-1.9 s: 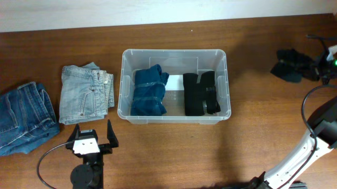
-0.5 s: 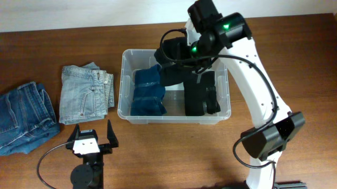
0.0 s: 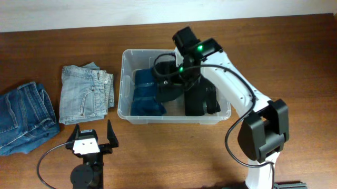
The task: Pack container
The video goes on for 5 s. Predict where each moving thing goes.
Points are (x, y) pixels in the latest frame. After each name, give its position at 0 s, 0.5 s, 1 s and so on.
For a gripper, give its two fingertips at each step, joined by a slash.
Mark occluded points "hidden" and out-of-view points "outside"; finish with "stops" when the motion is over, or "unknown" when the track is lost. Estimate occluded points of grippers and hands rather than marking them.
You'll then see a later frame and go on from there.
black rolled garment: (170, 83) (173, 95) (173, 95) stops
right gripper: (166, 78)/(168, 82) (172, 91)/(177, 94) (169, 87)/(177, 92) (166, 78)/(174, 85) (163, 88)/(170, 93) (166, 101)/(171, 103) (164, 86)/(170, 91) (184, 68)/(187, 76) (263, 63)/(262, 73) (301, 70)/(298, 78) (301, 70)/(298, 78)

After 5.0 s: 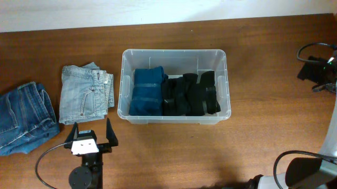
left gripper: (76, 122)/(108, 118) (54, 100)/(100, 98) (87, 77)/(101, 79) (76, 79)/(85, 76) (82, 78)/(89, 74) (84, 84)/(91, 81) (82, 87)/(88, 83) (78, 89)/(82, 86) (78, 88)/(82, 86) (76, 84)/(79, 82) (74, 81)/(76, 78)

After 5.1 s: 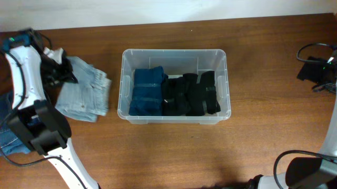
light blue folded jeans: (83, 90) (104, 52) (199, 57) (215, 88) (204, 89) (192, 89) stops
left gripper: (74, 80)/(75, 78) (98, 43)/(100, 40) (195, 50)/(197, 48) (210, 75)/(213, 73) (188, 75)/(191, 72) (166, 75)/(170, 71) (85, 67)/(92, 61) (46, 77)/(52, 71) (37, 80)/(42, 73) (24, 89)/(28, 83) (17, 107)/(20, 102)

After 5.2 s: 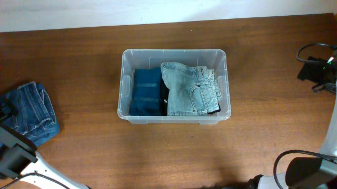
dark blue folded jeans: (25, 119) (35, 113) (39, 111) (43, 110) (46, 109) (49, 109) (51, 109) (54, 95) (60, 70) (130, 55) (165, 66)
left gripper: (14, 114)/(16, 110) (29, 108)/(31, 105) (12, 107)/(15, 102) (9, 107)/(13, 101) (15, 107)/(19, 102) (21, 107)/(24, 103) (30, 112)/(33, 108) (38, 97)/(40, 94) (42, 68)/(45, 65) (116, 52)/(118, 50) (157, 57)/(160, 54)

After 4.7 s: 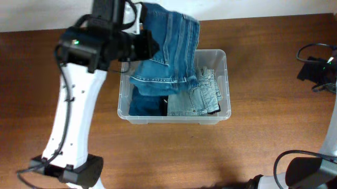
dark blue folded jeans: (166, 51) (163, 73) (158, 78) (156, 79) stops
left gripper: (156, 48)/(158, 46) (156, 63)/(158, 60) (150, 74)/(153, 72) (157, 74)/(161, 72) (161, 71)/(166, 69) (130, 40)/(138, 34) (103, 48)/(110, 43) (142, 72)/(148, 68) (168, 90)/(173, 87) (116, 49)/(123, 44) (78, 42)/(85, 38)
right gripper: (301, 70)/(298, 78) (301, 70)/(298, 78) (301, 70)/(298, 78) (301, 70)/(298, 78) (301, 70)/(298, 78) (301, 70)/(298, 78) (301, 70)/(298, 78) (301, 70)/(298, 78) (301, 70)/(298, 78) (301, 70)/(298, 78) (283, 64)/(281, 73)

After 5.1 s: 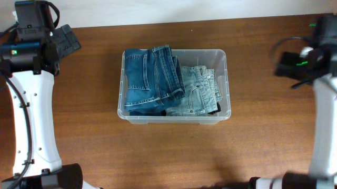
left gripper: (72, 43)/(78, 39) (72, 43)/(78, 39) (72, 43)/(78, 39) (72, 43)/(78, 39) (72, 43)/(78, 39) (73, 51)/(79, 47) (73, 62)/(80, 58) (59, 105)/(77, 98) (63, 137)/(95, 131) (77, 119)/(106, 115) (83, 121)/(114, 121)
right gripper: (278, 63)/(276, 72) (250, 97)/(282, 96) (255, 103)/(292, 100) (243, 105)/(274, 106) (242, 108)/(272, 111) stops

